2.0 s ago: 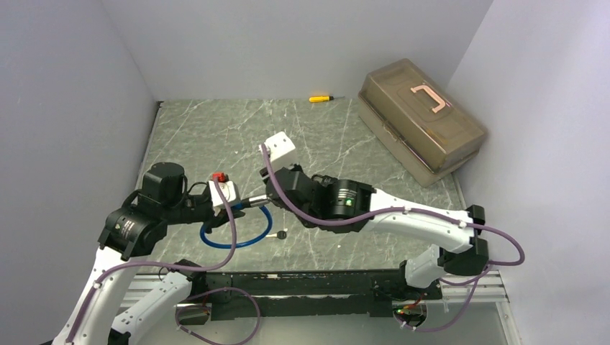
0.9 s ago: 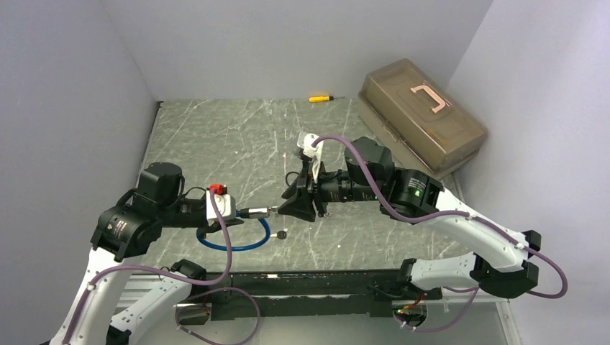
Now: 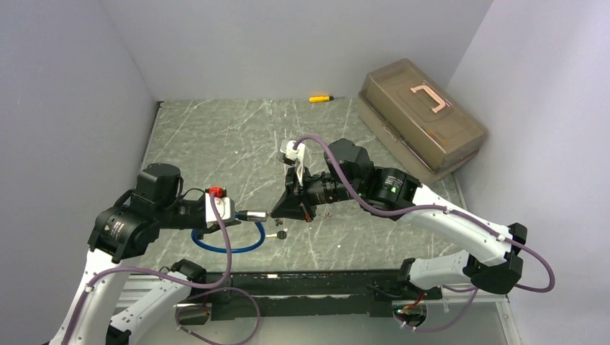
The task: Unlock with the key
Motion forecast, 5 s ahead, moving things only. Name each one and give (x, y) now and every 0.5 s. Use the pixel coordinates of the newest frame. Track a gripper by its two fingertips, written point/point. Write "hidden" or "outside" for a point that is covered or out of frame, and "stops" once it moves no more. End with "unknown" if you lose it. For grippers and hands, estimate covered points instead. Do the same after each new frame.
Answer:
blue cable lock: (229, 232) (228, 221) (236, 216) (237, 203) (236, 182) (223, 148) (212, 159) (210, 183) (207, 183) (206, 178) (204, 174)
silver keys on a ring: (275, 220) (271, 214) (268, 208) (270, 191) (274, 158) (264, 106) (235, 113) (240, 149) (246, 166) (256, 181) (266, 196)
black-headed key: (277, 234) (273, 233) (265, 229) stops
robot's left gripper: (242, 218)/(242, 221) (234, 205)/(234, 208) (230, 199)/(231, 202) (238, 187)/(239, 190) (245, 148)/(246, 151) (229, 109)/(231, 112) (209, 129)/(211, 131) (214, 166)/(216, 167) (223, 184)/(225, 186) (230, 194)/(234, 198) (222, 185)/(239, 199)
robot's right gripper: (271, 214)/(271, 213) (265, 204)/(265, 204) (263, 199)/(263, 199) (270, 190)/(277, 182) (286, 184)/(301, 168) (299, 184)/(321, 174) (320, 181)/(331, 179) (325, 181)/(335, 180) (323, 199)/(341, 196) stops

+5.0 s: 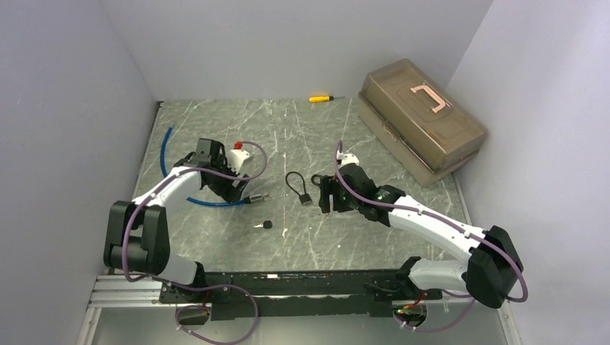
black-headed key: (264, 225) (264, 225) (264, 225) (264, 225) (264, 225) (264, 225) hidden (259, 226) (259, 226) (258, 227) (251, 229)
robot's left gripper: (222, 184)/(239, 199) (224, 168)/(239, 184) (225, 179)/(239, 196) (227, 181)/(239, 197) (228, 184)/(239, 201) (219, 188)/(232, 202) (212, 190)/(226, 202) stops
robot's right gripper: (321, 203)/(342, 199) (321, 185)/(343, 184) (321, 184)/(340, 182) (320, 181)/(337, 180) (306, 188)/(327, 183) (280, 229)/(294, 215) (265, 235)/(273, 218) (265, 235)/(270, 221) (266, 230)/(269, 221) (263, 231)/(268, 217) (262, 230)/(264, 224)

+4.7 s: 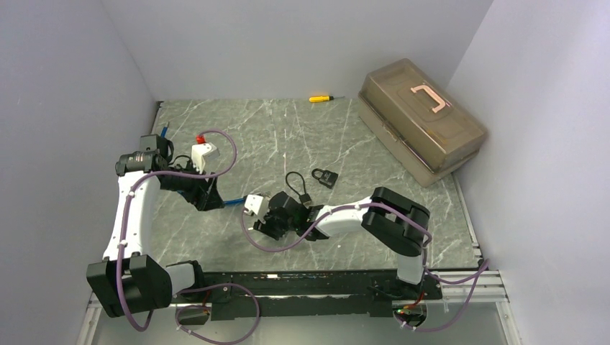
black-headed key: (257, 227) (246, 231) (236, 234) hidden hidden hidden hidden (265, 187) (266, 184) (267, 181) (268, 177)
robot's left gripper: (212, 191)/(224, 205) (213, 192)/(224, 207) (217, 215)/(225, 231) (228, 224)/(234, 241) (234, 230)/(239, 244) (234, 231)/(237, 239) (244, 219)/(246, 224) (259, 195)/(261, 201) (257, 181)/(260, 187) stops
robot's right gripper: (262, 232)/(265, 221) (264, 228)/(264, 226) (263, 225)/(266, 219) (288, 212)/(298, 201) (306, 201)/(315, 194) (310, 200)/(318, 193) (311, 199)/(318, 193) (308, 198)/(323, 187) (273, 192)/(288, 183) (265, 178)/(277, 172) (259, 174)/(267, 171)

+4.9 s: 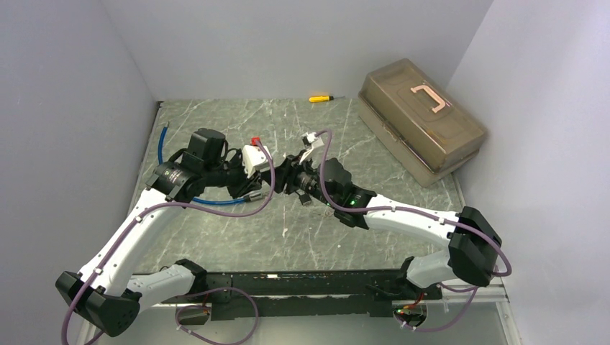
black-headed key: (268, 177) (268, 176) (272, 179) (267, 199) (266, 202) (264, 205) (266, 206) (271, 204) stops
robot's left gripper: (258, 180)/(261, 186) (258, 178)/(260, 185) (258, 180)/(265, 201) (265, 196)/(265, 217) (265, 204)/(263, 217) (266, 203)/(264, 213) (265, 209)/(265, 209) (271, 205)/(271, 205) (271, 205)/(271, 205) (271, 197)/(269, 209) (270, 188)/(269, 202)
robot's right gripper: (261, 173)/(269, 170) (261, 173)/(261, 173) (267, 177)/(267, 177) (268, 192)/(268, 192) (266, 197)/(266, 197) (263, 199)/(263, 198) (263, 203)/(266, 189) (274, 204)/(276, 195) (270, 203)/(270, 198) (271, 201)/(271, 201) (276, 204)/(276, 203)

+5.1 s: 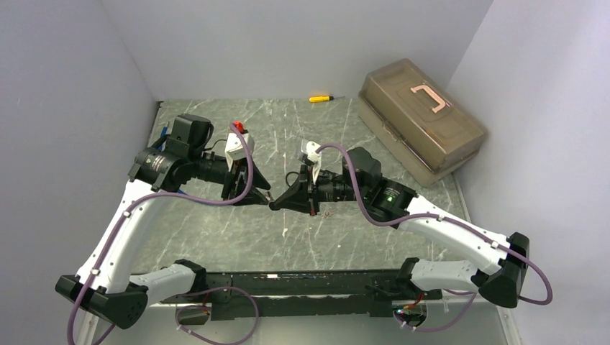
black-headed key: (273, 203) (271, 203) (271, 203) (272, 199) (273, 196) (273, 193) (308, 188) (354, 171) (365, 164) (373, 160) (378, 161)
robot's left gripper: (270, 188)/(269, 202) (270, 195)/(270, 198) (270, 198)/(270, 198) (270, 192)/(270, 192) (270, 190)/(270, 190) (270, 189)/(270, 189) (269, 155)/(273, 182) (303, 156)/(298, 179) (328, 154)/(319, 176) (335, 168)/(321, 187) (331, 168)/(323, 189)
robot's right gripper: (275, 203)/(275, 203) (274, 202)/(274, 201) (272, 205)/(274, 196) (281, 207)/(285, 188) (269, 202)/(270, 188) (266, 194)/(266, 194) (307, 187)/(307, 187) (348, 174)/(349, 174) (362, 164)/(362, 164) (365, 162)/(366, 162) (370, 163)/(371, 163)

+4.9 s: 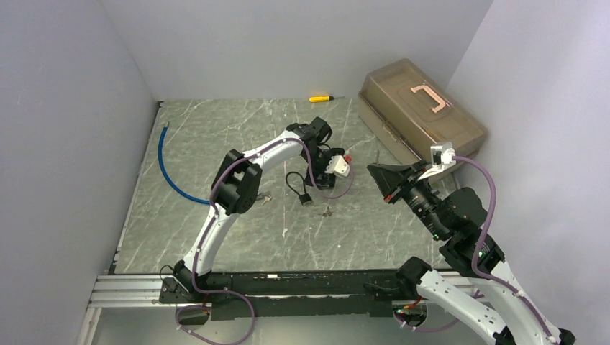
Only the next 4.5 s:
black-headed key: (377, 161) (378, 161) (378, 160) (377, 153) (368, 149) (339, 160) (334, 174) (335, 184) (328, 202) (319, 222)
black padlock: (323, 179) (323, 180) (322, 180) (314, 186) (274, 190) (260, 206) (269, 239) (275, 254) (268, 254) (257, 251)
robot's left gripper: (332, 169)/(322, 190) (332, 169)/(328, 186) (328, 177)/(323, 193) (319, 188)/(315, 198) (283, 160)/(278, 179) (261, 195)/(258, 212) (277, 234)/(267, 249) (281, 254)/(274, 263) (280, 255)/(273, 264) (263, 246)/(251, 262)
robot's right gripper: (370, 163)/(370, 163) (370, 163)/(371, 163) (370, 163)/(371, 162) (369, 155)/(370, 155) (366, 151)/(367, 150) (333, 166)/(333, 166) (330, 179)/(330, 178) (335, 190)/(335, 189) (327, 205)/(327, 204) (318, 228)/(318, 228)

